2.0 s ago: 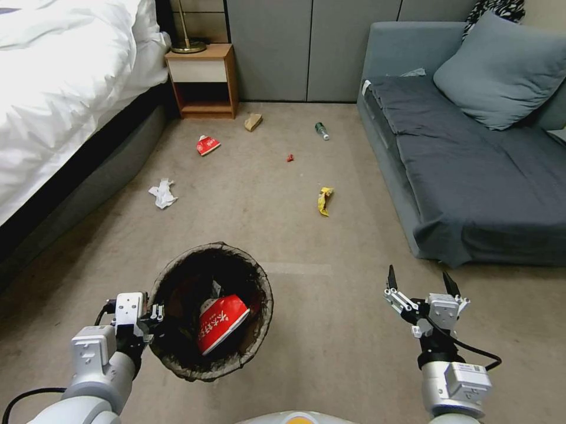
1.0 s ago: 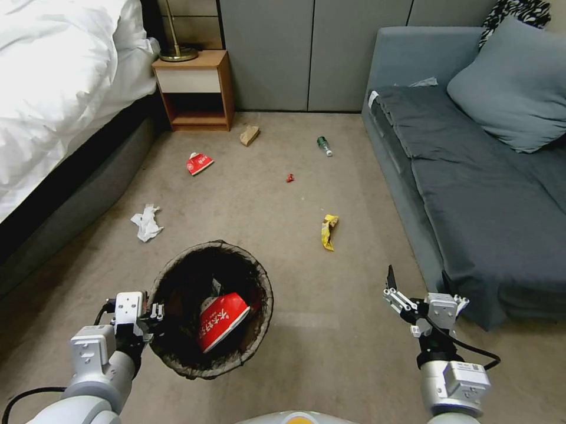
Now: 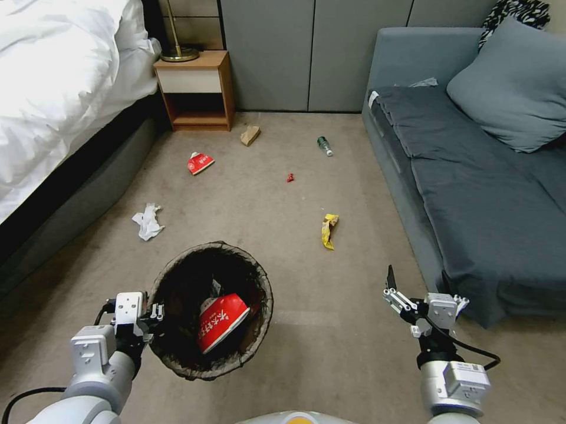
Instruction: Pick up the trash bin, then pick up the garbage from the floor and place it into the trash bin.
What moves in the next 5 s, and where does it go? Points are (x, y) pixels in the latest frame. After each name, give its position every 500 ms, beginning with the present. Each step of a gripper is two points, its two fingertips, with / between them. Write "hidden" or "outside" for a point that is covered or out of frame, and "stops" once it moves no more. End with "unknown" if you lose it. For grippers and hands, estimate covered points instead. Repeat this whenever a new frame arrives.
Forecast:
yellow snack wrapper: (328, 231) (328, 231) (330, 239) (333, 259) (334, 268) (334, 268) (334, 269) (335, 273) (337, 285) (339, 302) (341, 312)
small red candy wrapper: (290, 178) (290, 178) (291, 183) (291, 195) (291, 201) (291, 201) (291, 201) (291, 203) (291, 211) (292, 221) (292, 227)

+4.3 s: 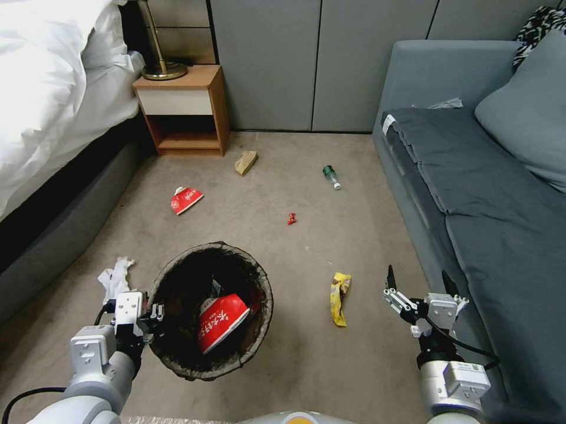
yellow snack wrapper: (339, 299) (340, 308) (342, 317) (343, 327) (343, 327) (343, 327) (343, 327) (343, 327) (343, 327) (346, 328) (349, 283)
small red candy wrapper: (292, 219) (292, 224) (292, 230) (292, 235) stops
robot's left gripper: (159, 291)/(160, 291) (159, 291)/(160, 291) (159, 291)/(160, 291) (159, 287)/(160, 287) (157, 288)/(158, 288) (156, 289)/(157, 289) (155, 290)/(156, 290) (150, 298)/(151, 298) stops
robot's right gripper: (442, 273)/(391, 267) (442, 273)/(391, 267) (436, 276)/(386, 270) (427, 275)/(378, 270) (402, 280)/(361, 277) (372, 304)/(338, 302) (357, 318)/(325, 319) (358, 319)/(327, 318) (347, 321)/(331, 321) (338, 320)/(338, 320) (341, 271)/(341, 271)

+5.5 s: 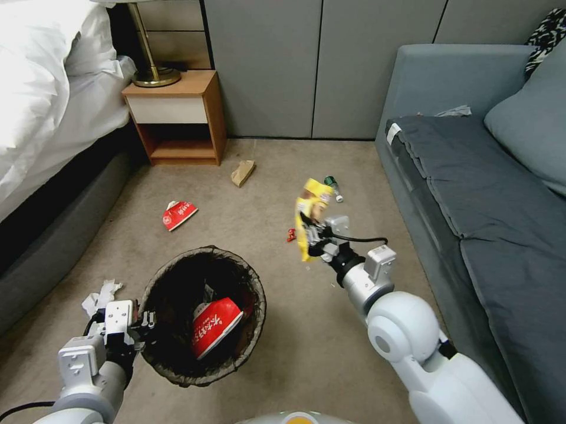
black-lined trash bin: (203, 316) (203, 317) (205, 323) (205, 322) (206, 322) (206, 316) (207, 307) (208, 299) (208, 295) stops
yellow snack wrapper: (311, 217) (233, 235) (206, 292) (200, 313) (198, 325) (199, 320) (201, 311) (202, 302) (203, 299) stops
small red candy wrapper: (292, 235) (292, 235) (292, 235) (292, 235) (292, 235) (292, 235) (292, 235) (292, 235) (292, 238) (292, 242) (292, 247)
robot's left gripper: (150, 298)/(151, 298) (151, 299)/(152, 299) (155, 301)/(156, 301) (155, 301)/(156, 301) (155, 300)/(156, 300) (156, 297)/(157, 297) (157, 290)/(158, 290) (156, 282)/(157, 282) (155, 277)/(156, 276) stops
robot's right gripper: (298, 212)/(298, 212) (215, 239)/(215, 239) (196, 292)/(196, 292) (197, 290)/(177, 308) (214, 266)/(170, 303) (298, 204)/(254, 225) (412, 205)/(363, 213) (434, 247)/(383, 249) (440, 260)/(388, 260) (431, 260)/(380, 260) (427, 261)/(377, 261)

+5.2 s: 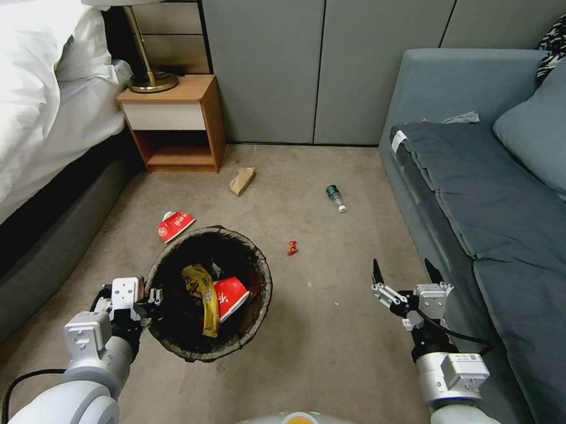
black-lined trash bin: (210, 293) (210, 295) (210, 295) (210, 295) (210, 304) (210, 304) (207, 308) (204, 313) (201, 317) stops
yellow snack wrapper: (203, 298) (203, 299) (203, 299) (203, 299) (204, 308) (204, 308) (201, 313) (197, 318) (193, 322) stops
small red candy wrapper: (293, 248) (293, 254) (293, 262) (293, 274) (294, 289) (293, 305) (293, 312) (293, 318) stops
robot's left gripper: (157, 275)/(158, 275) (158, 276)/(159, 276) (158, 277)/(159, 277) (158, 277)/(159, 277) (160, 284)/(160, 284) (159, 284)/(160, 284) (159, 286)/(160, 286) (154, 294)/(155, 294) (148, 297)/(149, 297) stops
robot's right gripper: (425, 261)/(375, 262) (421, 261)/(372, 262) (421, 261)/(372, 262) (420, 261)/(371, 262) (420, 260)/(371, 261) (418, 261)/(370, 261) (409, 258)/(362, 260) (366, 276)/(329, 284) (332, 305)/(301, 316) (326, 315)/(297, 325) (321, 305)/(293, 317)

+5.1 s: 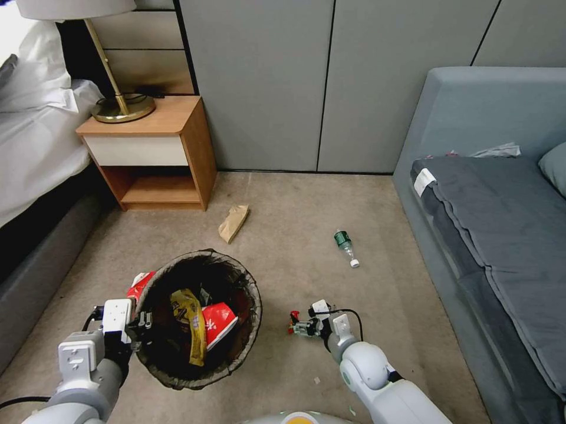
small red candy wrapper: (294, 322) (294, 322) (294, 322) (294, 322) (294, 322) (294, 322) (294, 322) (294, 322) (296, 304) (285, 245) (231, 222)
robot's right gripper: (319, 303)/(292, 316) (313, 303)/(287, 317) (307, 307)/(281, 322) (306, 311)/(280, 327) (308, 314)/(282, 329) (308, 316)/(283, 330) (302, 318)/(287, 326) (293, 323)/(293, 324) (296, 305)/(296, 305) (287, 231)/(287, 231) (220, 222)/(220, 222)

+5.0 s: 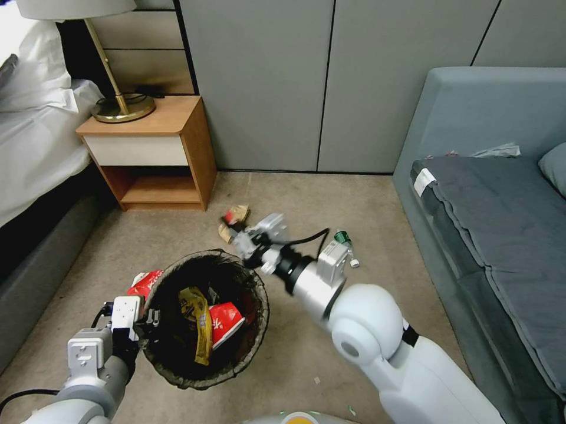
black-lined trash bin: (206, 319) (206, 319) (206, 319) (206, 319) (208, 317) (209, 316) (211, 311) (213, 306) (215, 301) stops
yellow snack wrapper: (198, 323) (198, 323) (198, 323) (198, 323) (200, 321) (201, 319) (204, 314) (206, 309) (209, 303) stops
small red candy wrapper: (231, 222) (189, 280) (191, 294) (218, 337) (220, 333) (221, 329) (223, 323) (225, 317) (227, 311) stops
robot's left gripper: (155, 296)/(156, 296) (156, 296)/(157, 296) (156, 296)/(157, 296) (156, 296)/(157, 296) (156, 295)/(157, 295) (157, 294)/(158, 294) (160, 289)/(161, 289) (162, 283)/(163, 283) (165, 278)/(166, 277) stops
robot's right gripper: (220, 222)/(220, 222) (181, 285)/(181, 285) (189, 285)/(177, 296) (206, 263)/(169, 296) (255, 219)/(211, 246) (395, 196)/(345, 208) (446, 244)/(392, 246) (452, 250)/(396, 250) (449, 252)/(394, 251) (443, 252)/(389, 252) (438, 254)/(385, 254)

